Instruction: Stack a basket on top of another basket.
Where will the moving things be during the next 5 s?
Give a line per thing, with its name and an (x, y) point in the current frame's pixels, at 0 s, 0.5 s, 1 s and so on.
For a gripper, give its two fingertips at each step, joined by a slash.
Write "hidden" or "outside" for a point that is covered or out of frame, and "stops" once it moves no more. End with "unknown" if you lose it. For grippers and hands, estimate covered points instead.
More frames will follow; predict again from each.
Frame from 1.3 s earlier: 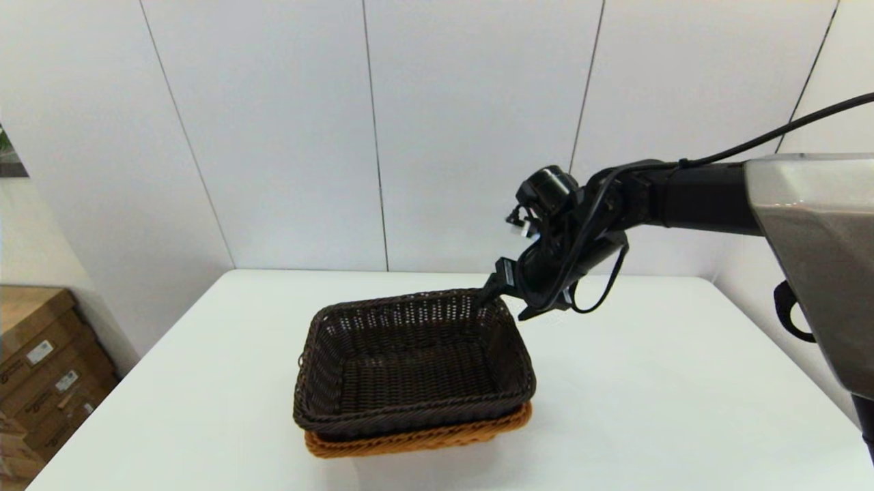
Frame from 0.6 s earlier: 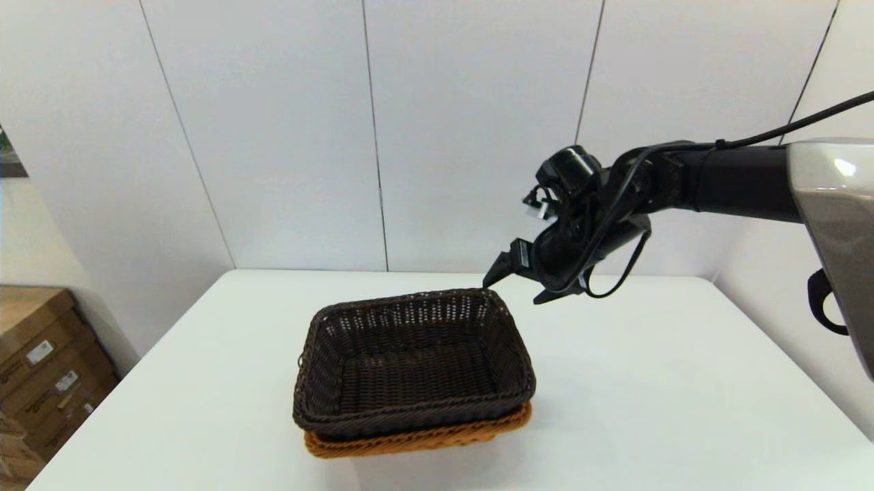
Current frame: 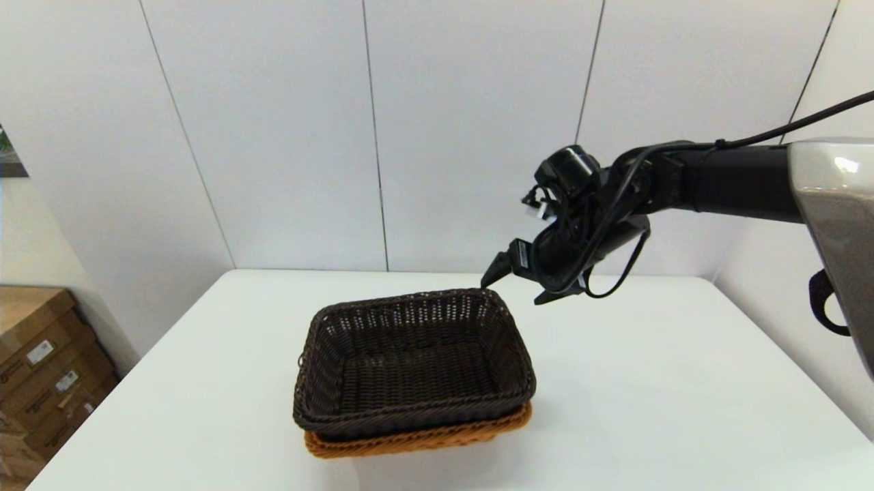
robot's right gripper: (490, 285)/(541, 300) (651, 299)/(724, 325) outside outside outside outside outside outside outside stops

